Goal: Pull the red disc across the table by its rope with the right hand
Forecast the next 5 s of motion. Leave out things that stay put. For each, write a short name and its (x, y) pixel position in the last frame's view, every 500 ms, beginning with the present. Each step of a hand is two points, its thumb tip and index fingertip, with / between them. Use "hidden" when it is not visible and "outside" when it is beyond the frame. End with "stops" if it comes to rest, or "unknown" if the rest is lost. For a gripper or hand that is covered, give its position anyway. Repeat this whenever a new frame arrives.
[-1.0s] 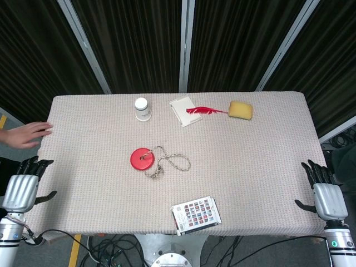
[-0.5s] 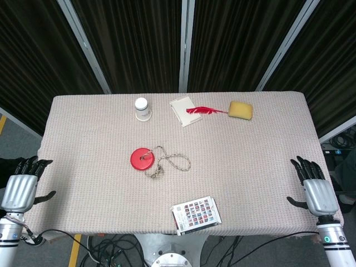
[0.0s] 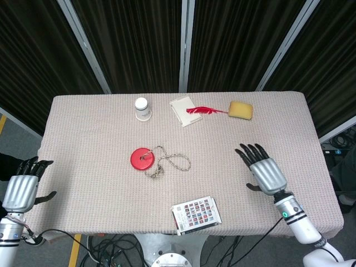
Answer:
red disc: (142, 159) (142, 159) (142, 159) (142, 159) (142, 159) (142, 159) (153, 159) (201, 156) (248, 152) (264, 151) (264, 151)
braided rope: (165, 162) (165, 162) (165, 162) (165, 163) (165, 165) (167, 165) (185, 156) (238, 149) (288, 145) (299, 141) (267, 148)
left robot hand: (56, 192)/(53, 161) (51, 193)/(47, 162) (47, 194)/(42, 163) (48, 194)/(44, 163) (47, 194)/(43, 164) (48, 194)/(43, 164) (50, 193)/(47, 163) (52, 193)/(49, 163) stops
right robot hand: (246, 184)/(235, 150) (205, 182)/(187, 153) (186, 181)/(169, 156) (187, 182)/(171, 157) (188, 180)/(173, 156) (195, 169)/(190, 162) (225, 151)/(223, 147) (276, 141)/(275, 136) (340, 140)/(335, 133) (339, 139)/(332, 132) (278, 153)/(277, 123)

